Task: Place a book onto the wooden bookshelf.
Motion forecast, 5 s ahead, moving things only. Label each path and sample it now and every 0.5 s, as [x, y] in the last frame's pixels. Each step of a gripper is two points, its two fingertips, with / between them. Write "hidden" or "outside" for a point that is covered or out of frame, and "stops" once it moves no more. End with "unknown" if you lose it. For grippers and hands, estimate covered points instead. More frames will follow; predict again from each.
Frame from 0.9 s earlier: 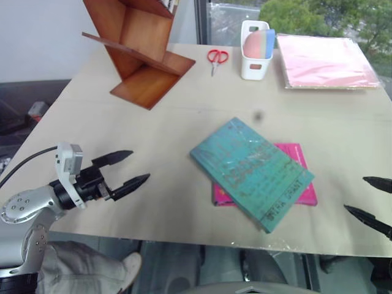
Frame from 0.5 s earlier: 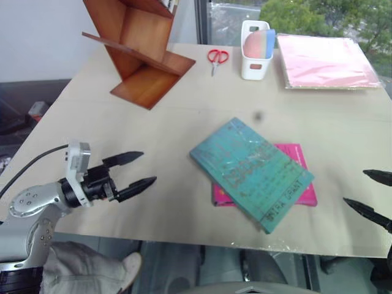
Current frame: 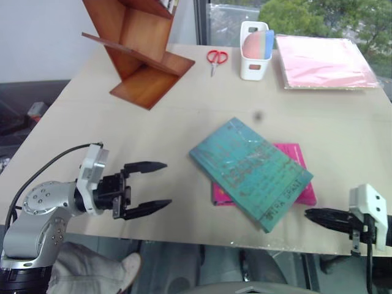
teal book: [251, 173] [250, 172] [245, 163] [239, 153] [238, 149] [238, 149] [240, 149] [242, 149] [240, 147] [206, 71] [166, 44]
left gripper: [167, 165]/[172, 201] [174, 179]/[173, 220] [175, 182]/[174, 223] [172, 179]/[172, 218] [166, 159]/[177, 185] [192, 150]/[194, 158] [211, 141]/[207, 153] [216, 139]/[211, 153] [213, 142]/[211, 150] [188, 79]/[185, 85] [144, 43]/[142, 50]
right gripper: [305, 211]/[305, 215] [283, 216]/[283, 219] [267, 205]/[266, 208] [255, 192]/[255, 195] [272, 202]/[271, 205] [289, 165]/[279, 195] [276, 145]/[267, 182] [273, 144]/[264, 181] [272, 145]/[263, 183] [270, 141]/[261, 177] [264, 136]/[256, 171]

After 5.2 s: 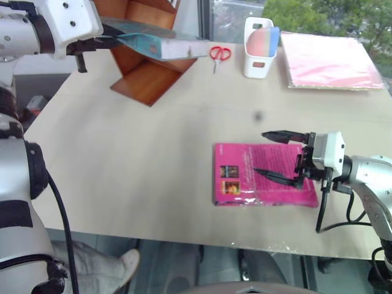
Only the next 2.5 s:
teal book: [150, 40] [131, 41] [132, 38] [134, 38] [130, 38] [127, 39]
left gripper: [126, 33]/[124, 41] [117, 28]/[121, 42] [131, 37]/[139, 54] [164, 63]/[164, 71] [168, 56]/[169, 64] [173, 49]/[174, 57]
right gripper: [262, 134]/[253, 168] [258, 133]/[249, 167] [262, 132]/[252, 166] [267, 124]/[254, 156] [265, 108]/[247, 139] [264, 93]/[241, 121]

